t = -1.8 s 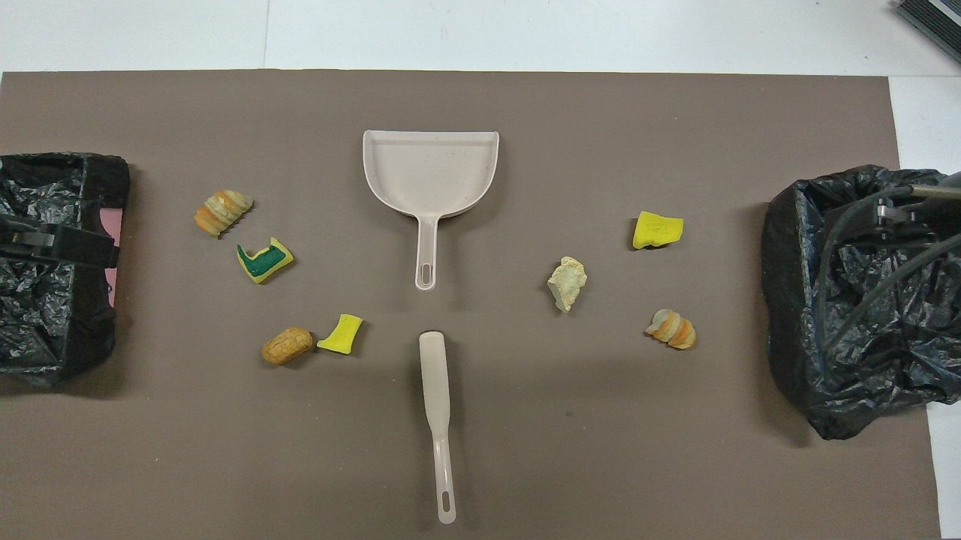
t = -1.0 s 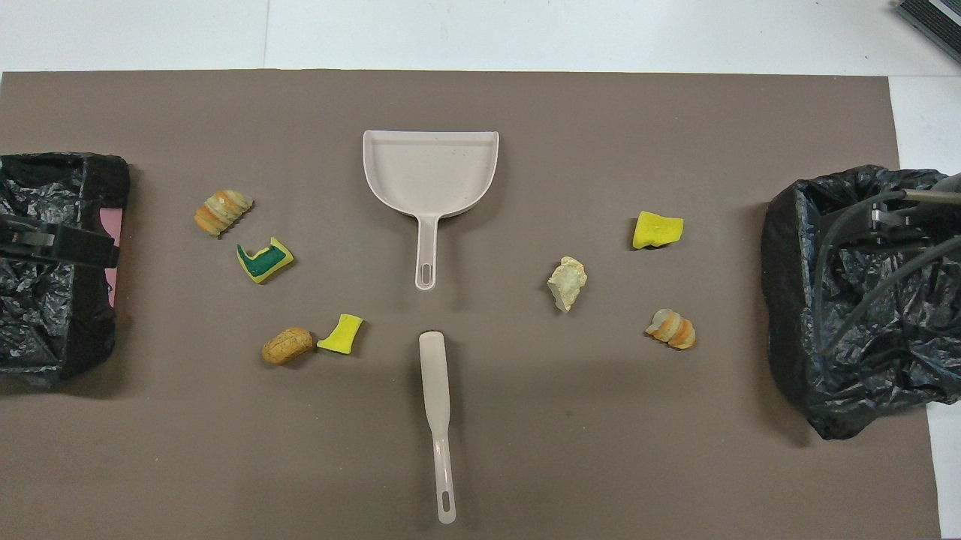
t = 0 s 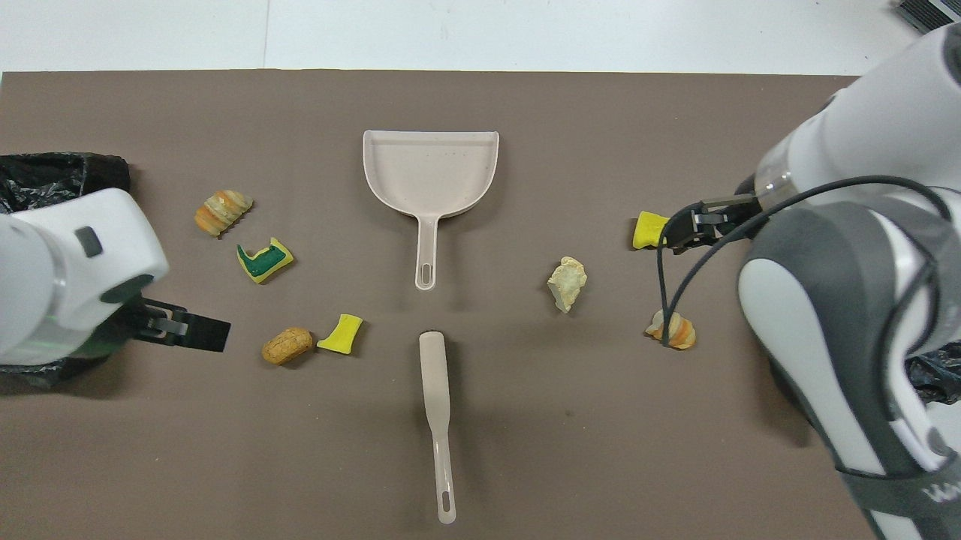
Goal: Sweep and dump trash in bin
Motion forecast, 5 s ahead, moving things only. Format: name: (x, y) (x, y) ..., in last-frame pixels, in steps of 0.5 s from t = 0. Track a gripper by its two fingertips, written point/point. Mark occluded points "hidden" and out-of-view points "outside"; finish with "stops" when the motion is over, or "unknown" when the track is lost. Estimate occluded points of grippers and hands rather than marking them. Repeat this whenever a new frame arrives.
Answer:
beige dustpan: (431, 189) (431, 189) (431, 189) (431, 189) (431, 189) (442, 186) (458, 163) (460, 166) (460, 204) (464, 259) (467, 314)
beige hand brush: (438, 424) (438, 424) (438, 424) (438, 424) (438, 425) (425, 433) (359, 414) (270, 348) (200, 283) (163, 249) (184, 266)
robot's left gripper: (222, 336)/(138, 318) (378, 416)/(305, 409) (441, 466)/(377, 460) (469, 472)/(411, 468) (450, 469)/(433, 468) (438, 473)/(421, 472) (360, 459)/(341, 460) (275, 389)/(256, 391) (176, 328)/(157, 327) (156, 291)/(138, 288) (171, 306)/(154, 302)
robot's right gripper: (736, 238)/(665, 244) (609, 235)/(546, 233) (531, 249)/(471, 244) (469, 251)/(414, 242) (442, 262)/(411, 258) (441, 258)/(418, 255) (455, 232)/(436, 228) (473, 232)/(451, 231) (510, 280)/(492, 292) (545, 281)/(535, 299) (547, 311)/(545, 332)

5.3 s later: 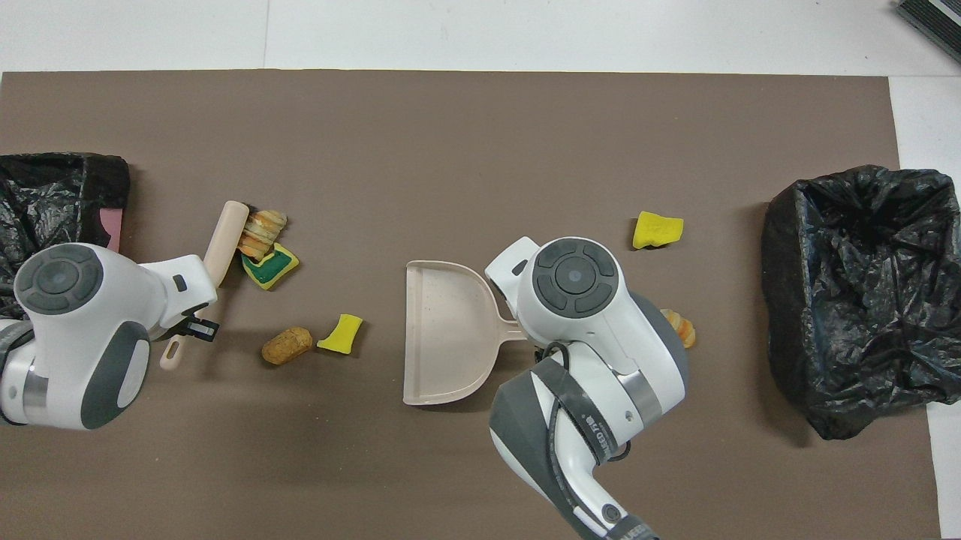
beige hand brush: (206, 283) (278, 313) (334, 335) (373, 355) (355, 368) (267, 368) (246, 378) (270, 394) (356, 407) (415, 404) (414, 375)
striped croissant piece: (261, 234) (332, 263) (383, 281) (434, 321) (464, 345) (463, 345) (465, 348) (468, 353) (467, 346) (466, 336) (475, 314)
green and yellow sponge piece: (270, 267) (336, 302) (376, 331) (412, 352) (430, 364) (427, 365) (430, 370) (435, 376) (447, 378) (467, 381) (474, 359)
brown bread nugget: (287, 345) (287, 345) hidden hidden hidden (287, 345) (289, 345) (298, 344) (369, 331) (426, 317) (438, 294)
curved yellow sponge piece: (341, 334) (341, 334) (358, 360) hidden (386, 401) (386, 401) (387, 401) (387, 402) (407, 398) (438, 392) (439, 368)
robot's left gripper: (195, 327)/(179, 322) (263, 354)/(248, 348) (341, 392)/(326, 386) (394, 419)/(378, 417) (378, 410)/(360, 413) (277, 403)/(259, 410) (265, 422)/(248, 430) (331, 448)/(314, 453) (405, 457)/(389, 461) (441, 436)/(425, 439) (437, 403)/(421, 408)

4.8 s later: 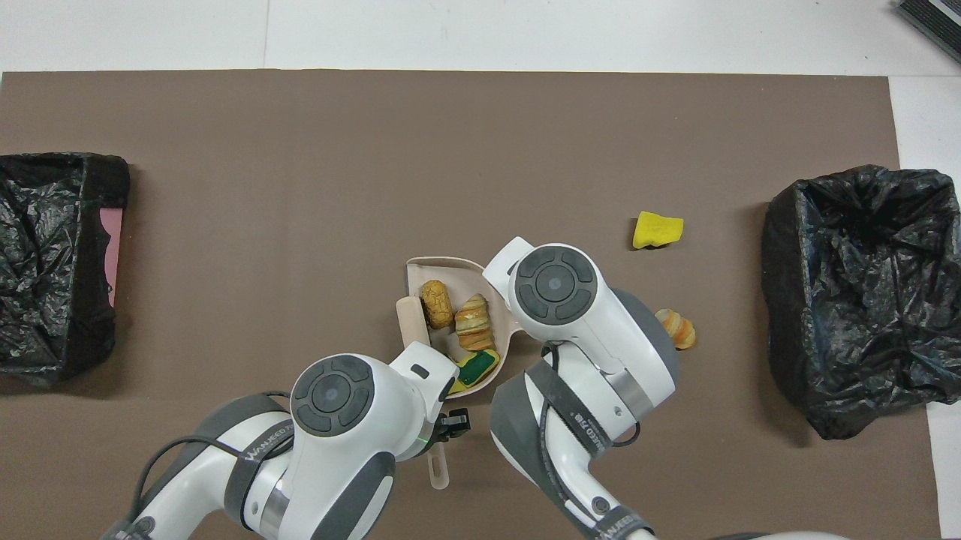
beige dustpan: (466, 327) (476, 305) (497, 281) (567, 257) (640, 244) (754, 248) (898, 269) (947, 280) (955, 278) hidden (934, 273)
beige hand brush: (423, 390) (400, 352) (383, 375) (397, 431) (403, 445) stops
striped croissant piece: (473, 322) (477, 302) (504, 279) (572, 257) (643, 244) (754, 246) (895, 266) (938, 281) (926, 301) (932, 306) hidden
green and yellow sponge piece: (475, 368) (473, 346) (500, 323) (569, 302) (641, 291) (754, 296) (897, 316) (943, 332) (935, 357) (901, 359) (901, 359)
brown bread nugget: (435, 303) (441, 281) (464, 258) (532, 234) (600, 220) (710, 223) (851, 245) (895, 262) (887, 288) (896, 289) (896, 289)
curved yellow sponge piece: (443, 380) (433, 350) (458, 327) (526, 305) (596, 293) (706, 298) (846, 317) (894, 326) (897, 329) stops
robot's left gripper: (444, 418)/(427, 422) (426, 391)/(410, 397) (404, 413)/(387, 418) (410, 483)/(393, 486) (414, 494)/(397, 496) (430, 483)/(390, 486) (421, 383)/(360, 379) (326, 303)/(254, 288) (182, 271)/(92, 255) (160, 248)/(70, 232) (122, 244)/(31, 227)
robot's right gripper: (548, 310)/(548, 331) (554, 297)/(553, 317) (587, 270)/(586, 291) (662, 244)/(662, 265) (756, 225)/(757, 247) (895, 234)/(897, 257) outside outside outside outside outside

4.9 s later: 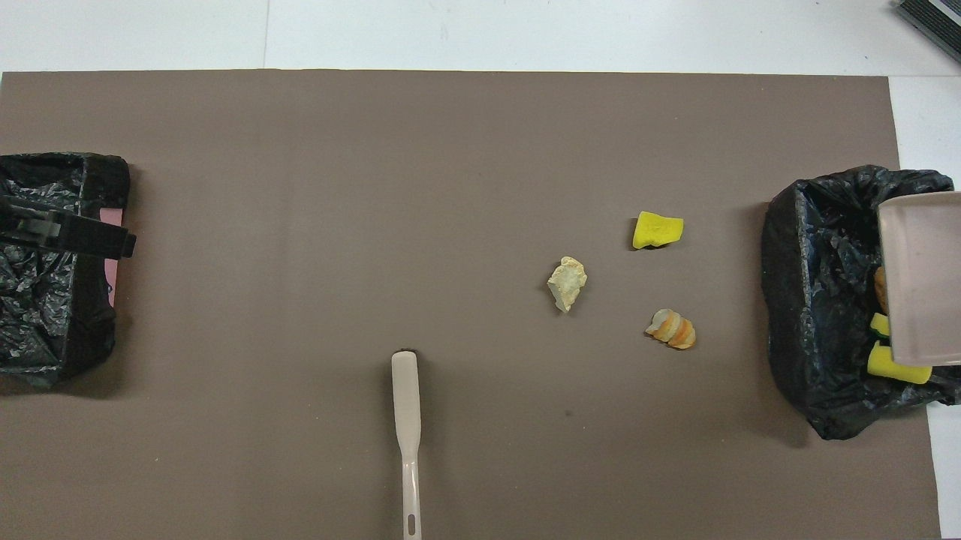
beige dustpan: (949, 278) (891, 260) (699, 243) (565, 214) (474, 220) (433, 219) (425, 216) stops
robot's left gripper: (123, 244)/(32, 226) (111, 244)/(19, 228) (109, 244)/(17, 228) (109, 244)/(17, 228) (109, 244)/(17, 228) (109, 244)/(17, 228) (109, 244)/(17, 228) (116, 251)/(24, 234) (234, 251)/(154, 232) (385, 270)/(319, 258) (456, 285)/(400, 277)
robot's right gripper: outside (917, 250)/(913, 275) (757, 268)/(744, 288) (612, 263)/(593, 275) (491, 280)/(470, 281) (435, 280)/(411, 279) (476, 264)/(418, 261) (463, 339)/(397, 339) (454, 430)/(391, 435) (439, 471)/(394, 476) (430, 481)/(400, 484)

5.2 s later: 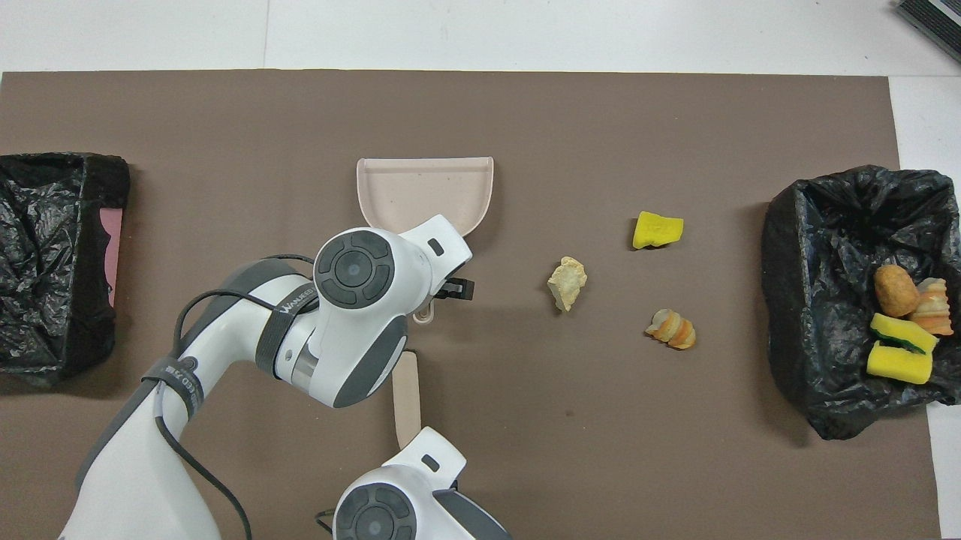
beige dustpan: (425, 216) (426, 215) (429, 205) (411, 197) (409, 204) (423, 243) (424, 260) stops
beige hand brush: (410, 445) (423, 445) (490, 424) (602, 369) (674, 372) (663, 372) (600, 365) (517, 344) (472, 342) (514, 328) (711, 279)
pale bread chunk: (566, 282) (566, 282) (566, 282) (566, 282) (566, 282) (566, 282) (560, 278) (490, 243) (483, 239) stops
small striped croissant piece: (671, 328) (671, 328) (671, 328) (671, 328) (671, 328) (644, 317) (588, 304) (503, 281) (479, 281) (466, 298) (467, 294)
robot's left gripper: (451, 288)/(396, 281) (441, 289)/(406, 284) (423, 278)/(404, 276) (374, 273)/(356, 264) (351, 274)/(339, 258) (346, 282)/(340, 263) (342, 296)/(336, 277) stops
robot's right gripper: (426, 488)/(399, 492) (432, 490)/(416, 491) (494, 473)/(477, 472) (598, 414)/(581, 409) (689, 416)/(672, 409) (665, 412)/(649, 407) (596, 405)/(581, 401) (529, 382)/(514, 382) (492, 388)/(476, 392) (595, 336)/(579, 339) (735, 307)/(718, 309)

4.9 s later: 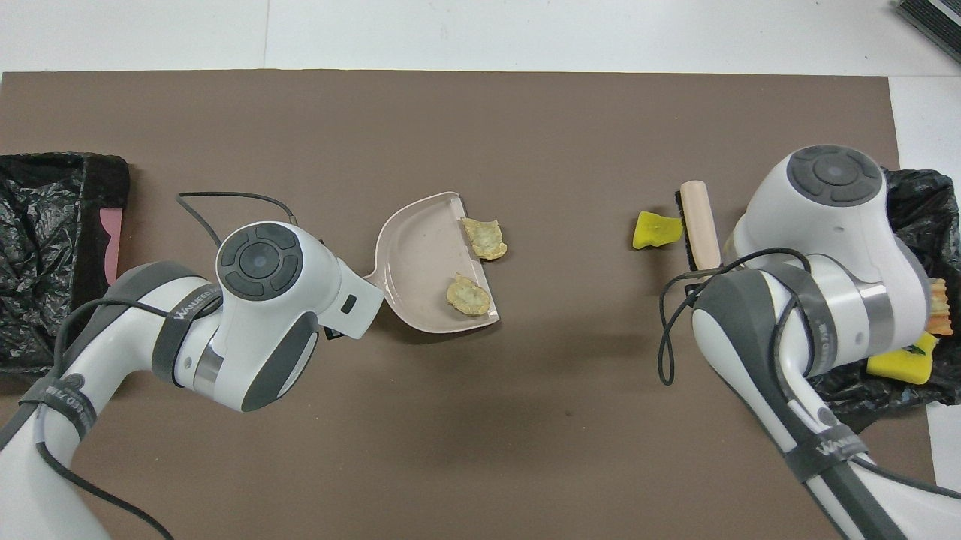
beige dustpan: (422, 267) (422, 267) (422, 267) (422, 267) (419, 267) (404, 268) (384, 271) (349, 265) (207, 253) (86, 252) (44, 261)
beige hand brush: (710, 279) (714, 278) (656, 277) (533, 294) (478, 304) (514, 299) (501, 316) (459, 371) (439, 437) (439, 447) (441, 449)
pale bread chunk: (483, 239) (483, 239) (483, 239) (439, 245) (410, 252) (397, 252) (381, 252) (346, 245) (209, 233) (96, 231) hidden
small striped croissant piece: (467, 294) (467, 294) (467, 294) (448, 308) (431, 315) (435, 296) (414, 298) (379, 294) (239, 282) (129, 282) hidden
yellow sponge piece: (656, 229) (656, 229) (610, 242) (501, 279) (451, 298) (461, 294) (440, 298) (406, 293) (269, 281) (147, 276) (72, 279)
robot's left gripper: (339, 303)/(333, 284) (339, 303)/(333, 284) (339, 303)/(333, 284) (338, 304)/(333, 285) (335, 303)/(330, 284) (310, 294)/(307, 275) (282, 288)/(281, 268) (229, 281)/(228, 261) (106, 285)/(103, 263) outside outside
robot's right gripper: (727, 309)/(710, 311) (719, 305)/(703, 307) (615, 304)/(601, 308) (506, 332)/(492, 337) (504, 337)/(490, 341) (537, 335)/(522, 339) (509, 364)/(493, 366) (455, 442)/(439, 444) (446, 489)/(430, 490) (455, 488)/(416, 492) (494, 443)/(428, 448)

